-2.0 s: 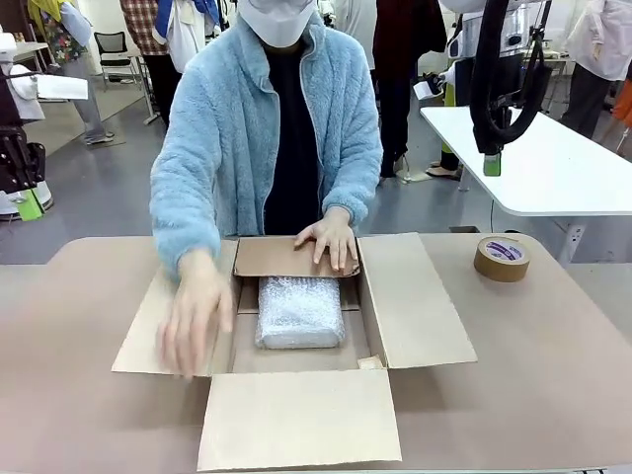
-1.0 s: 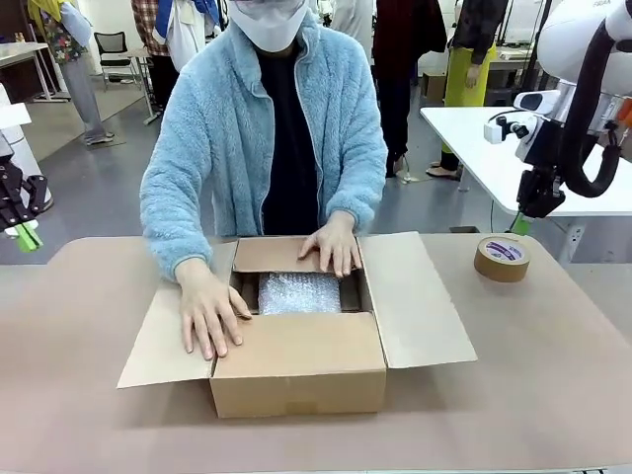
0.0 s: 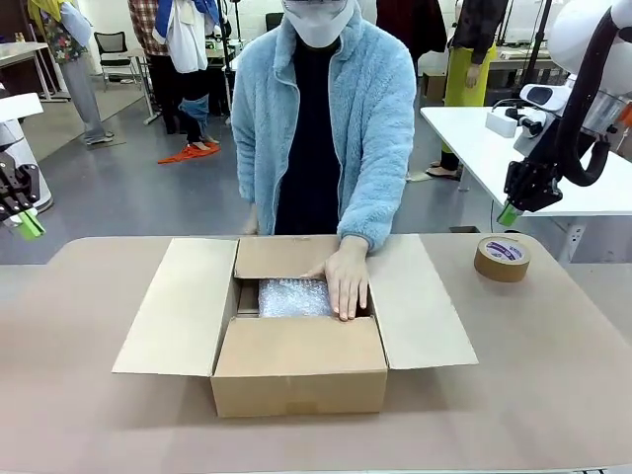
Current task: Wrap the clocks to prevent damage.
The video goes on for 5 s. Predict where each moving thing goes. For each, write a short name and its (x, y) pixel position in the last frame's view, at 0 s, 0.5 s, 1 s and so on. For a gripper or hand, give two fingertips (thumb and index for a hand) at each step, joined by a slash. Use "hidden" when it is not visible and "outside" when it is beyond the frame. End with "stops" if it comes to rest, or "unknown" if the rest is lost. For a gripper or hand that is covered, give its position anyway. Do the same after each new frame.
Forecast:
robot's left gripper: (38, 238)/(39, 238) (39, 240)/(39, 240) (39, 240)/(39, 240) (39, 240)/(39, 240) (39, 240)/(39, 240) (39, 240)/(39, 240) (42, 243)/(42, 243) (85, 292)/(85, 292) (93, 300)/(93, 300) (109, 301)/(109, 301) (166, 293)/(166, 293)

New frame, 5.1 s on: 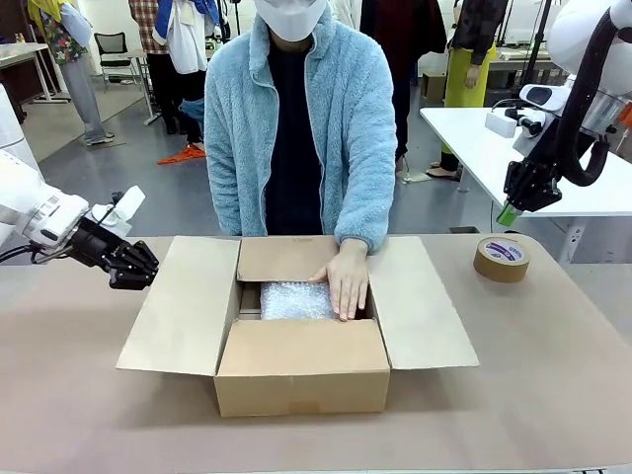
hand on the right: (309, 279)/(337, 313) (311, 280)/(339, 314) (310, 281)/(339, 315) (308, 281)/(338, 314) (308, 280)/(337, 313) (310, 190)/(318, 207) outside outside outside outside outside
robot's left gripper: (172, 290)/(172, 289) (185, 250)/(185, 250) (216, 253)/(216, 253) (242, 271)/(242, 271) (254, 276)/(254, 275) (258, 282)/(258, 282) stops
robot's right gripper: (503, 223)/(504, 223) (503, 223)/(504, 223) (504, 223)/(504, 223) (504, 223)/(504, 223) (504, 223)/(504, 223) (504, 223)/(504, 223) (504, 223)/(504, 223) (504, 223)/(504, 223) (504, 223)/(504, 223) (498, 223)/(498, 223) (533, 235)/(533, 235)

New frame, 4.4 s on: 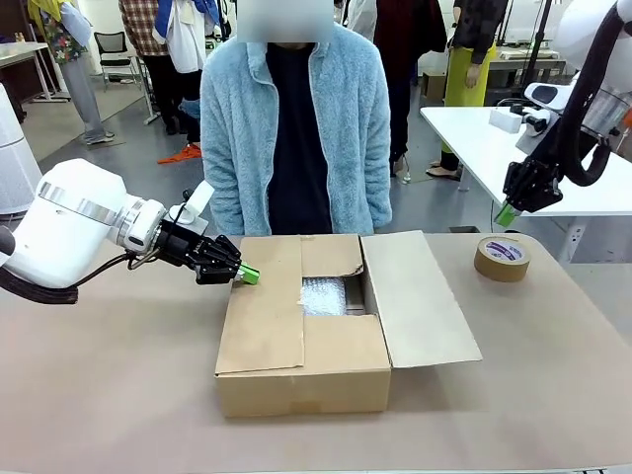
robot's right gripper: (499, 224)/(500, 224) (534, 222)/(534, 222) (505, 272)/(505, 272) (512, 269)/(512, 269) (484, 288)/(484, 289) (455, 308)/(455, 309) (441, 293)/(441, 294) (442, 270)/(442, 270) (415, 271)/(415, 271) (375, 273)/(375, 273) (354, 293)/(354, 294)

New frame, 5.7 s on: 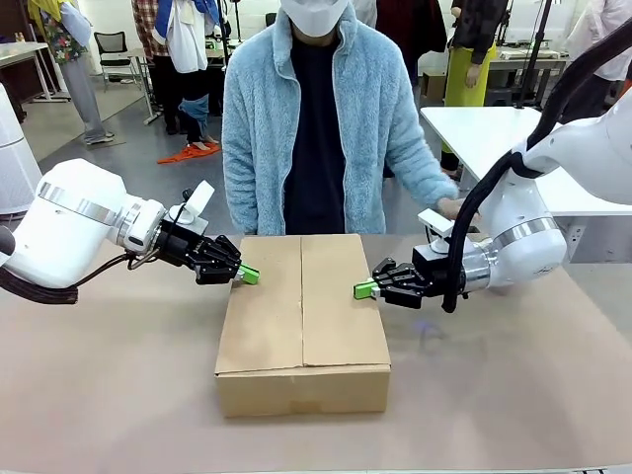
brown tape roll: hidden hidden (415, 196) (343, 172) (325, 182) (308, 192) (308, 208) (307, 226) (300, 249) stops
hand on the left: outside outside (292, 219)/(287, 233) (327, 166)/(326, 190) (308, 169)/(310, 182) (288, 173)/(294, 173) (291, 183)/(296, 187) (295, 222)/(296, 224) (289, 322)/(279, 332) (298, 376)/(291, 389) (299, 400)/(289, 414)
hand on the right: (462, 223)/(481, 225) (461, 232)/(478, 237) (408, 183)/(417, 199) (360, 151)/(352, 179) (337, 162)/(335, 186) (315, 173)/(317, 193) (312, 184)/(314, 200) (311, 194)/(318, 215) (295, 218)/(317, 240) (298, 222)/(316, 242) (297, 225)/(316, 246)

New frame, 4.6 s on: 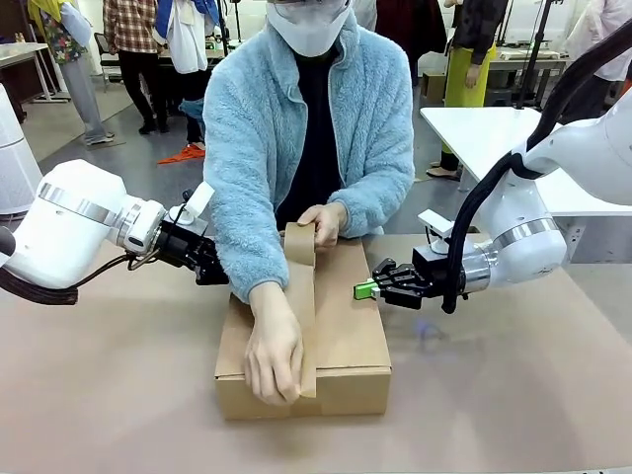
brown tape roll: (300, 250) (299, 252) (298, 250) (301, 229) (299, 221) (298, 212) (297, 208) (299, 221) (301, 232) (326, 233) (439, 235)
hand on the left: (299, 387)/(293, 400) (299, 403)/(287, 418) (336, 364)/(313, 396) (336, 360)/(314, 396) (336, 359)/(314, 395) (337, 357)/(314, 395) (338, 350)/(315, 387) (337, 321)/(320, 354) (332, 284)/(323, 312) (312, 234)/(319, 251) (306, 231)/(316, 241)
hand on the right: (298, 222)/(316, 243) (296, 225)/(316, 247) (295, 219)/(312, 240) (301, 202)/(314, 220) (299, 196)/(312, 212) (296, 190)/(310, 205) (295, 188)/(308, 202) (297, 207)/(310, 219) (299, 220)/(311, 232) (321, 215)/(335, 228) (425, 219)/(443, 224)

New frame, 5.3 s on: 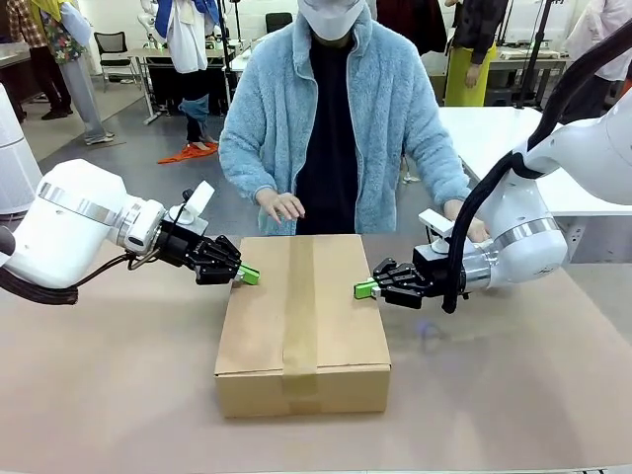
brown cardboard box: (303, 325) (303, 325) (303, 325) (303, 325) (303, 325) (303, 325) (301, 296) (299, 249) (373, 203) (446, 160) (478, 151)
hand on the left: (295, 202)/(303, 216) (243, 236)/(238, 247) outside outside (256, 211)/(249, 220) (236, 251)/(233, 276) (247, 220)/(238, 246) (265, 187)/(247, 210) (327, 162)/(324, 186) (389, 141)/(403, 163) (425, 141)/(443, 160)
hand on the right: (469, 241)/(485, 244) (396, 226)/(413, 228) outside (371, 235)/(377, 243) (366, 203)/(374, 210) (367, 242)/(372, 273) (355, 216)/(368, 243) (351, 187)/(365, 211) (386, 156)/(399, 170) (415, 128)/(430, 132) (425, 123)/(439, 129)
robot's left gripper: (257, 280)/(257, 279) (257, 278)/(257, 278) (209, 230)/(209, 230) (150, 189)/(150, 189) (152, 190)/(152, 190) (151, 189)/(152, 189) (149, 192)/(153, 187) (139, 190)/(151, 175) (133, 196)/(152, 172) (129, 193)/(152, 166) (121, 118)/(127, 99)
robot's right gripper: (355, 292)/(355, 293) (355, 291)/(356, 292) (396, 234)/(396, 234) (449, 198)/(449, 198) (450, 198)/(450, 198) (450, 198)/(450, 198) (449, 196)/(451, 199) (447, 200)/(451, 209) (455, 184)/(461, 204) (463, 175)/(465, 196) (528, 144)/(504, 152)

